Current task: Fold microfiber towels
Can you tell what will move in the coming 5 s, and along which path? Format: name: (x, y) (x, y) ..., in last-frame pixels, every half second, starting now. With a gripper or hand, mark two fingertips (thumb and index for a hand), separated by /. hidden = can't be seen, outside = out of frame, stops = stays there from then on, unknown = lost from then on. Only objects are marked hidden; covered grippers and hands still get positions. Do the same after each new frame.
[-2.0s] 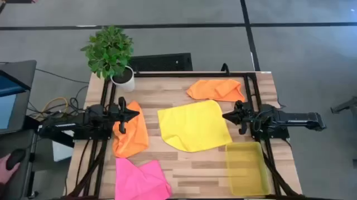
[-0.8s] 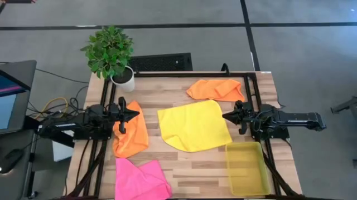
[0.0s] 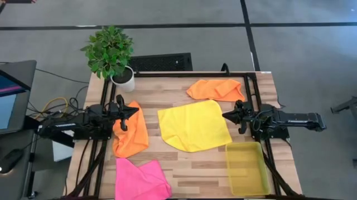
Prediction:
human hand on the right: outside outside outside outside outside outside outside outside (317, 1)/(301, 2) (287, 4)/(271, 7) (272, 10)/(257, 13)
robot's left gripper: (139, 109)/(139, 109) (139, 108)/(139, 108) (138, 104)/(138, 104) (137, 101)/(137, 101) (144, 102)/(144, 102) (150, 108)/(150, 108) (150, 109)/(150, 109) (150, 106)/(150, 106) (150, 106)/(150, 106) (150, 106)/(150, 106) (153, 105)/(153, 105)
robot's right gripper: (222, 116)/(222, 114) (223, 111)/(223, 110) (229, 101)/(229, 101) (222, 99)/(222, 99) (218, 101)/(218, 101) (214, 104)/(218, 103) (214, 104)/(218, 104) (214, 103)/(218, 103) (213, 104)/(217, 103) stops

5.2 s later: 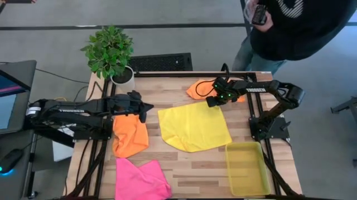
yellow microfiber towel: (194, 127) (194, 127) (194, 127) (194, 127) (194, 127) (194, 127) (194, 127) (193, 125) (192, 122) (190, 117) (190, 116)
human hand on the right: (267, 12)/(253, 16) (262, 5)/(248, 9) (263, 3)/(250, 7) (265, 1)/(253, 5) (265, 1)/(253, 5) (265, 3)/(252, 7) (265, 6)/(252, 10) (267, 4)/(254, 7) (268, 1)/(256, 4) outside outside
robot's left gripper: (155, 106)/(155, 106) (160, 109)/(160, 109) (156, 106)/(159, 107) (156, 110)/(160, 111) (159, 110)/(162, 112) (157, 109)/(161, 110) (158, 109)/(161, 111) (159, 110)/(159, 111) (159, 106)/(159, 106) (155, 98)/(155, 98) (158, 102)/(158, 102)
robot's right gripper: (215, 104)/(215, 104) (215, 104)/(215, 104) (215, 104)/(215, 104) (215, 104)/(215, 104) (215, 104)/(215, 104) (214, 105)/(215, 105) (214, 105)/(214, 105) (214, 105)/(214, 105) (212, 100)/(212, 100) (213, 94)/(213, 94) (210, 96)/(210, 95)

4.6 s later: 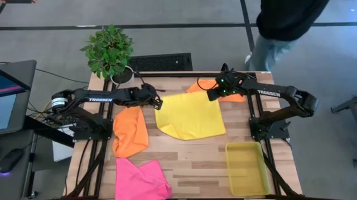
yellow microfiber towel: (190, 116) (190, 116) (191, 123) (192, 125) (193, 127) stops
robot's left gripper: (155, 97)/(155, 97) (159, 105)/(159, 105) (162, 121)/(162, 121) (161, 128)/(161, 128) (165, 132)/(165, 132) (165, 132)/(165, 132) (164, 129)/(166, 132) (163, 117)/(166, 120) (162, 114)/(165, 117) (161, 118)/(164, 122) (163, 122)/(163, 123)
robot's right gripper: (212, 93)/(212, 93) (209, 98)/(209, 98) (216, 112)/(216, 112) (219, 119)/(219, 119) (220, 126)/(220, 126) (220, 127)/(220, 126) (220, 129)/(221, 123) (218, 126)/(220, 120) (213, 121)/(215, 115) stops

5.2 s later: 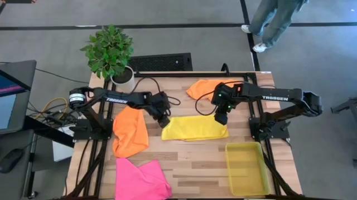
yellow microfiber towel: (195, 128) (200, 127) (206, 127) (211, 127) stops
robot's left gripper: (169, 122)/(169, 122) (181, 123)/(181, 123) (205, 120)/(205, 120) (220, 119)/(220, 119) (220, 118)/(220, 118) (222, 116)/(223, 118) (218, 110)/(220, 113) (205, 99)/(208, 103) (200, 95)/(203, 99) stops
robot's right gripper: (214, 117)/(216, 112) (218, 111)/(219, 107) (222, 108)/(223, 104) (226, 108)/(227, 104) (227, 107)/(227, 103) (227, 107)/(227, 103) (229, 109)/(230, 105) (230, 117)/(232, 114) (225, 114)/(228, 112) (222, 117)/(224, 115) (221, 116)/(223, 113)

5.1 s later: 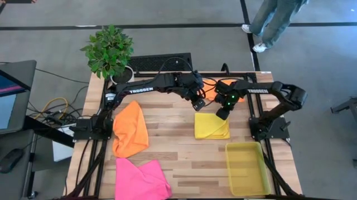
yellow microfiber towel: (212, 126) (212, 127) (216, 128) (221, 128) (226, 128) (226, 128) (231, 133) (236, 138) (244, 147) (242, 157) (244, 167)
robot's left gripper: (199, 97)/(202, 101) (198, 98)/(201, 102) (197, 98)/(199, 102) (194, 93)/(196, 98) (193, 92)/(195, 97) (192, 88)/(194, 93) (192, 86)/(193, 91) (191, 85)/(193, 90) (191, 85)/(193, 90) stops
robot's right gripper: (222, 116)/(224, 114) (224, 120)/(225, 118) (228, 121)/(229, 121) (235, 125)/(235, 125) (239, 130)/(239, 130) (235, 123)/(235, 123) (239, 129)/(239, 129) (247, 142)/(247, 142) (259, 160)/(259, 160) (255, 174)/(255, 174) (253, 184)/(253, 184)

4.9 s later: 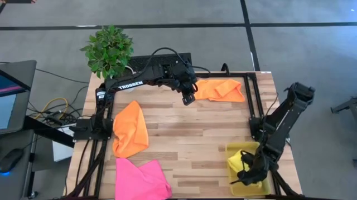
robot's left gripper: (192, 88)/(194, 93) (192, 88)/(193, 93) (190, 89)/(192, 94) (184, 86)/(186, 91) (190, 87)/(190, 92) (191, 87)/(192, 92) (189, 90)/(190, 94) (186, 88)/(187, 92) (188, 85)/(189, 89) (187, 85)/(188, 89) (185, 77)/(187, 81)
robot's right gripper: (254, 184)/(254, 184) (246, 181)/(247, 181) (239, 178)/(243, 177) (232, 172)/(240, 170) (233, 148)/(239, 147) (233, 134)/(237, 133) (233, 128)/(237, 126) (232, 126)/(236, 125) (229, 115)/(234, 111) (224, 102)/(230, 99) (220, 95)/(226, 91)

